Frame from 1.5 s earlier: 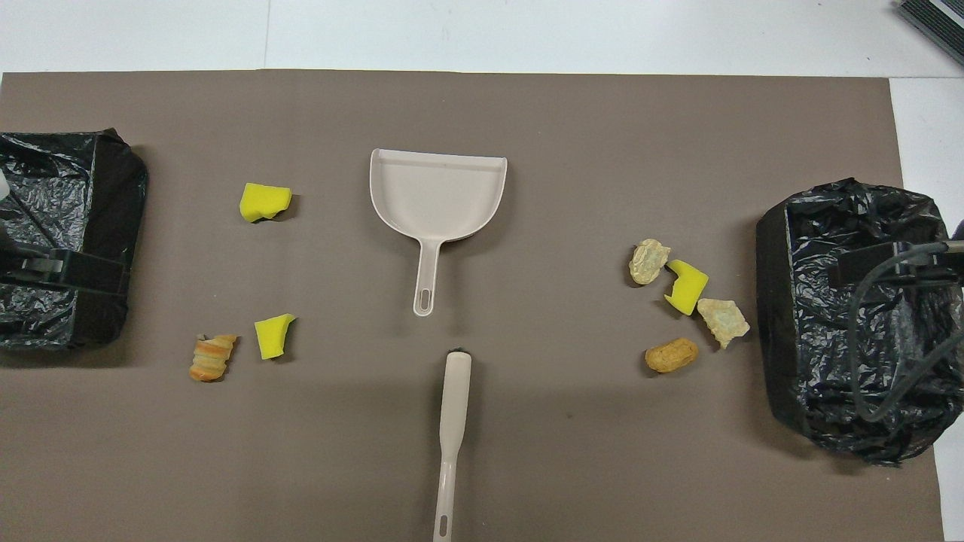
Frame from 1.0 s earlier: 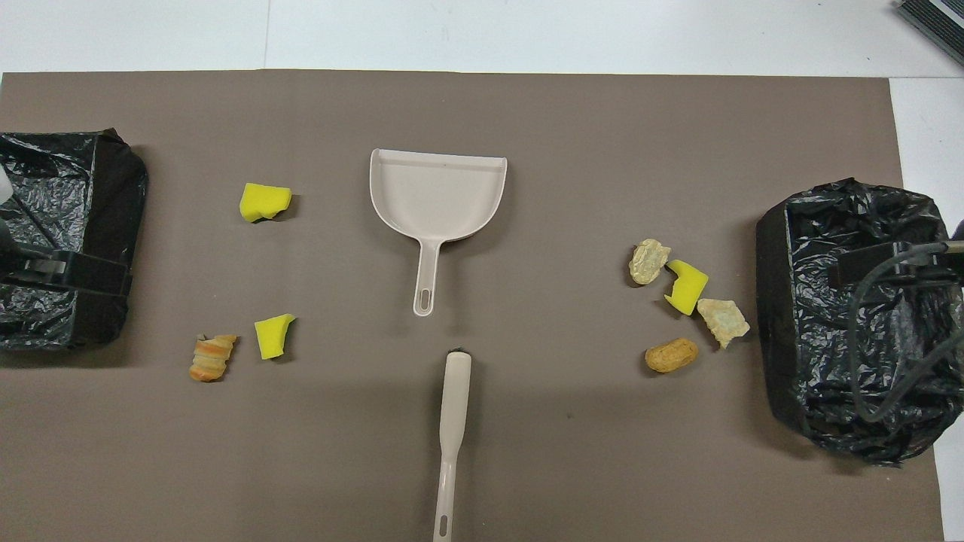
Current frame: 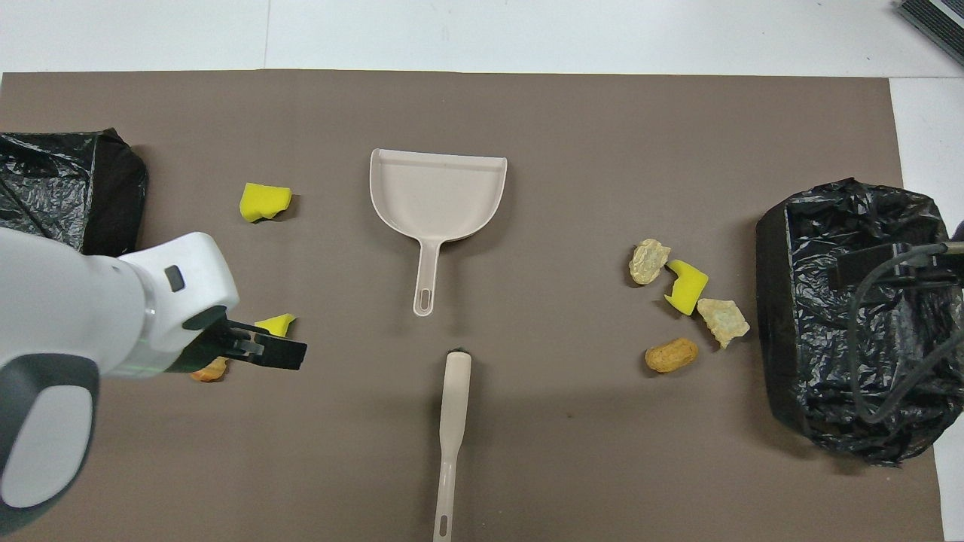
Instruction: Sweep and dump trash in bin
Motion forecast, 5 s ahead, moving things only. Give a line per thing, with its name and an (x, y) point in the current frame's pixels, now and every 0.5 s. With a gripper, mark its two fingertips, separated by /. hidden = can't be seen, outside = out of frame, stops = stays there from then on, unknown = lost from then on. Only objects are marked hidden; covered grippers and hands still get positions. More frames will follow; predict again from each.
beige hand brush: (450, 440) (450, 440) (450, 440) (450, 440) (450, 440) (450, 440) (438, 441) (363, 444) (309, 410) (226, 363) (146, 349)
robot's left gripper: (295, 349)/(230, 331) (386, 395)/(326, 371) (442, 450)/(388, 424) (469, 497)/(416, 475) (457, 491)/(428, 479) (451, 490)/(431, 482) (430, 501)/(414, 495) (354, 520)/(336, 517) (306, 475)/(286, 473) (225, 415)/(205, 415) (141, 399)/(122, 399)
robot's right gripper: (918, 279)/(834, 278) (913, 283)/(829, 283) (872, 289)/(792, 293) (740, 264)/(670, 271) (558, 267)/(499, 257) (462, 302)/(409, 284) (468, 292)/(415, 283) (460, 288)/(413, 281) (450, 287)/(422, 284) (447, 286)/(428, 285) (467, 284)/(449, 288)

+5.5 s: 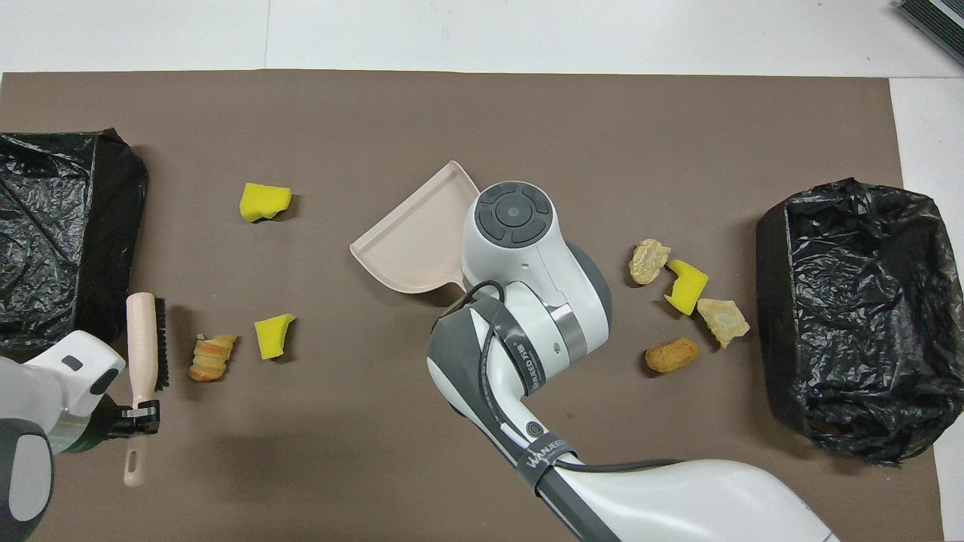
beige dustpan: (428, 241) (416, 277) (416, 283) (427, 278) (470, 270) (483, 316) (488, 340) (466, 344) (458, 342) stops
beige hand brush: (143, 381) (199, 384) (273, 368) (343, 347) (323, 292) (250, 271) (234, 263) (310, 299) (375, 343) (401, 369) (367, 372)
yellow sponge chunk: (265, 200) (265, 200) (265, 200) (265, 200) (265, 200) (265, 200) (269, 200) (343, 224) (415, 261) (457, 291) (456, 304)
yellow and green sponge wedge: (273, 336) (273, 336) (319, 337) (374, 350) (382, 352) (404, 368) (416, 378) (398, 371) (392, 363) hidden hidden
striped croissant piece: (212, 357) (226, 351) (292, 338) hidden (342, 322) (340, 322) (339, 322) (339, 322) hidden hidden (356, 345)
robot's left gripper: (145, 424)/(126, 428) (215, 423)/(198, 429) (291, 408)/(275, 414) (358, 393)/(342, 397) (351, 337)/(335, 342) (240, 314)/(222, 318) (236, 310)/(219, 310) (317, 340)/(301, 339) (379, 391)/(364, 387) (397, 418)/(381, 412) (373, 408)/(355, 409)
robot's right gripper: (494, 301)/(479, 312) (500, 321)/(488, 336) (503, 318)/(494, 335) (511, 312)/(502, 329) (566, 287)/(560, 305) (557, 335)/(555, 354) (582, 341)/(580, 360) (555, 362)/(549, 381) (545, 373)/(537, 391) stops

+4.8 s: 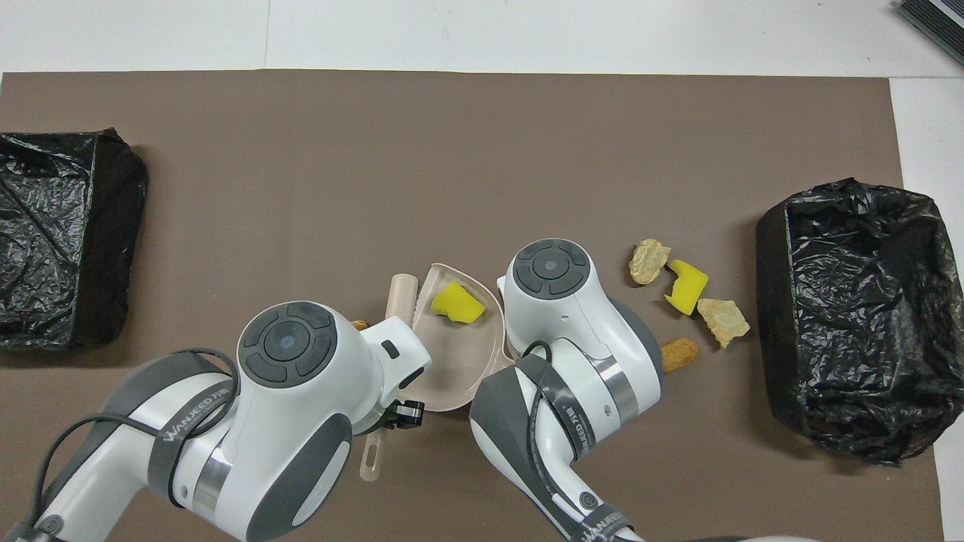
beige dustpan: (458, 343) (454, 348) (454, 355) (468, 366) (467, 364) (468, 333) (485, 298) (532, 285) (660, 273) (827, 309) (934, 338)
beige hand brush: (389, 369) (339, 377) (321, 387) (390, 398) (390, 382) (344, 344) (331, 345) (364, 379) (391, 397) (410, 413) (423, 426)
yellow sponge chunk: (458, 303) (455, 306) (453, 311) (458, 323) (473, 331) (487, 306) (508, 275) (545, 260) (663, 242) (817, 274) (909, 300)
yellow and green sponge wedge: hidden hidden (393, 369) (472, 370) (473, 369) (481, 344) (499, 313) (546, 300) (672, 286) (833, 318) (918, 342)
striped croissant piece: (356, 345) (356, 345) (369, 345) (420, 349) (440, 350) (453, 319) (472, 285) (511, 281) (628, 276) (781, 309) (826, 341)
robot's left gripper: (389, 418)/(371, 416) (313, 388)/(295, 392) (338, 431)/(321, 435) (406, 450)/(389, 450) (399, 428)/(381, 429) (344, 388)/(326, 389) (331, 388)/(313, 390) (371, 424)/(353, 426) (404, 444)/(386, 446) (426, 459)/(409, 461) (436, 475)/(420, 476)
robot's right gripper: (544, 376)/(536, 393) (541, 377)/(533, 395) (542, 382)/(535, 401) (551, 385)/(546, 404) (551, 385)/(546, 404) (548, 382)/(539, 399) (561, 349)/(548, 364) (628, 316)/(621, 334) (778, 285)/(775, 305) outside outside

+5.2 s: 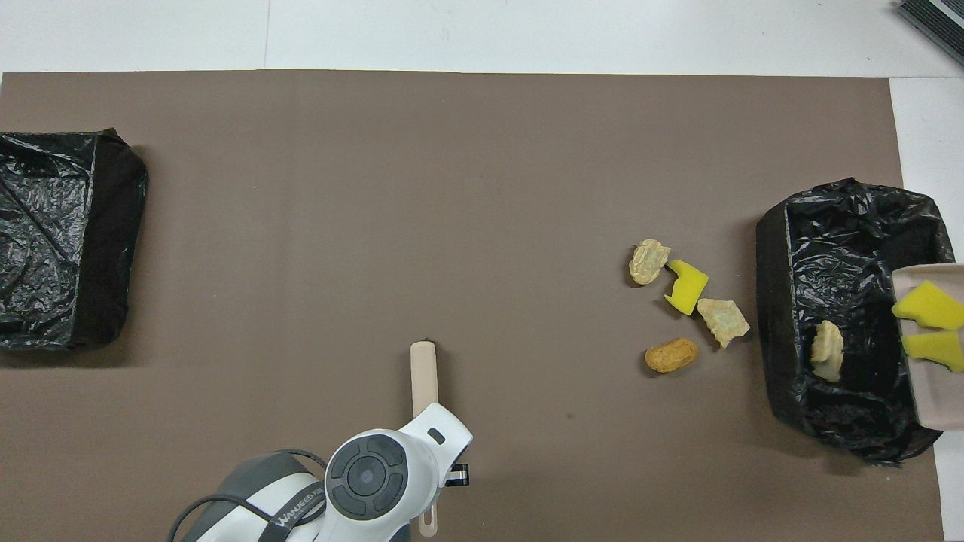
beige dustpan: (959, 346) hidden hidden (877, 309) (749, 238) (633, 183) (528, 170) (451, 186) (436, 201) stops
beige hand brush: (426, 431) (426, 431) (425, 424) (424, 413) (429, 412) stops
yellow sponge chunk: (929, 307) (877, 335) (875, 336) hidden hidden hidden (875, 336) stops
yellow and green sponge wedge: (935, 349) (890, 379) (889, 379) hidden hidden hidden (889, 379) stops
robot's left gripper: (435, 475)/(419, 477) (435, 475)/(418, 476) (434, 474)/(418, 475) (435, 455)/(419, 457) (443, 451)/(407, 454) (402, 383)/(341, 392) (284, 319)/(219, 325) (204, 264)/(133, 268) (188, 249)/(111, 252) (170, 237)/(92, 243) (165, 240)/(86, 247)
robot's right gripper: outside outside outside outside (819, 276)/(809, 296) (714, 266)/(695, 275) (553, 254)/(533, 255) (446, 285)/(427, 284) (446, 289)/(428, 288) (469, 281)/(428, 278) (593, 248)/(533, 242)

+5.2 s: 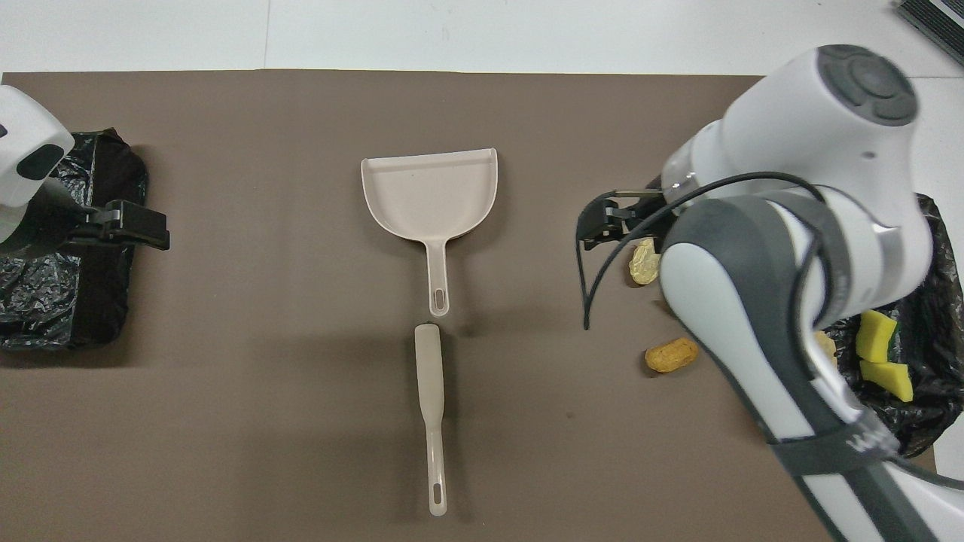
beige dustpan: (431, 205) (431, 205) (431, 205) (431, 205) (431, 205) (431, 205) (431, 205) (430, 203) (414, 184) (345, 132) (274, 132)
robot's left gripper: (160, 239)/(80, 246) (139, 256)/(54, 264) (130, 261)/(42, 268) (140, 252)/(53, 258) (283, 237)/(210, 236) (410, 245)/(349, 244) (460, 272)/(404, 272) (452, 285)/(423, 285) (429, 268)/(410, 269) (343, 216)/(322, 215) (231, 214)/(211, 206)
robot's right gripper: (655, 245)/(591, 243) (818, 246)/(743, 249) (897, 275)/(815, 271) (897, 276)/(816, 272) (874, 291)/(794, 290) (875, 296)/(795, 295) (863, 298)/(783, 300) (869, 307)/(789, 307) (867, 313)/(787, 314) (771, 333)/(694, 341) (574, 408)/(502, 410)

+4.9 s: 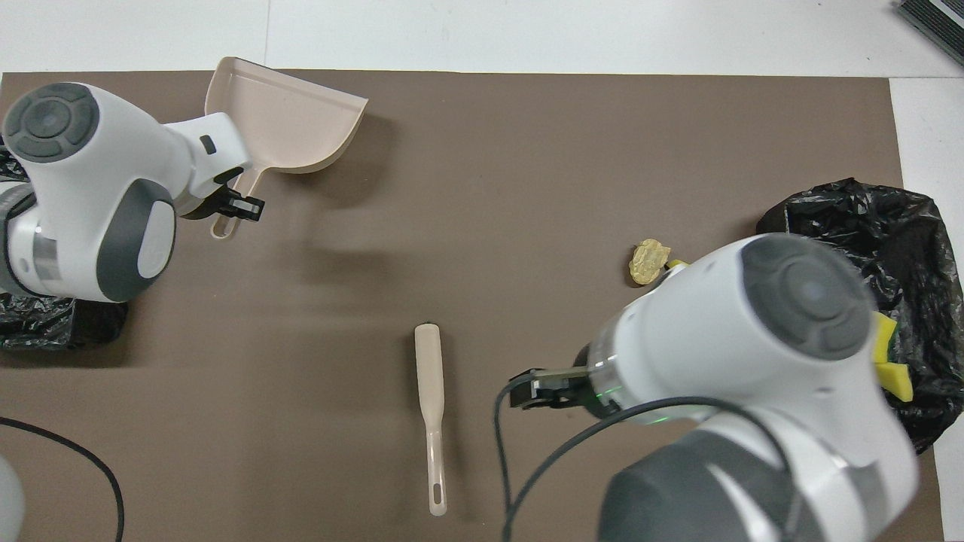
beige dustpan: (279, 126) (244, 169) (258, 213) (262, 224) (269, 239) (289, 238) (370, 235) (435, 255) stops
beige hand brush: (432, 411) (432, 411) (432, 411) (432, 411) (437, 414) (480, 411) hidden hidden (760, 353) (745, 355) (694, 351)
pale oval bread scrap: (649, 260) (649, 260) (649, 260) (649, 260) (649, 260) (649, 260) (649, 260) (649, 260) (649, 260) (646, 260) (627, 254)
notched yellow sponge piece: (687, 286) (687, 286) (687, 286) (687, 286) (687, 286) (687, 286) (687, 286) (687, 286) (687, 286) (681, 284) (649, 275)
pale angular bread scrap: hidden (723, 321) (723, 321) (723, 321) (723, 321) (723, 321) (723, 321) (723, 321) (725, 315) (722, 311) (672, 306)
robot's left gripper: (244, 212)/(224, 205) (165, 237)/(151, 223) (152, 251)/(146, 233) (155, 259)/(151, 241) (152, 258)/(151, 239) (177, 246)/(178, 227) (272, 254)/(270, 235) (345, 283)/(341, 264) (344, 290)/(339, 272) stops
robot's right gripper: (600, 399)/(526, 401) (488, 439)/(426, 441) (463, 452)/(406, 449) (461, 467)/(410, 465) (444, 468)/(427, 467) (489, 469)/(472, 470) (635, 417)/(617, 415) (740, 386)/(721, 384) (785, 399)/(765, 398) (764, 406)/(746, 406) (703, 402)/(686, 402)

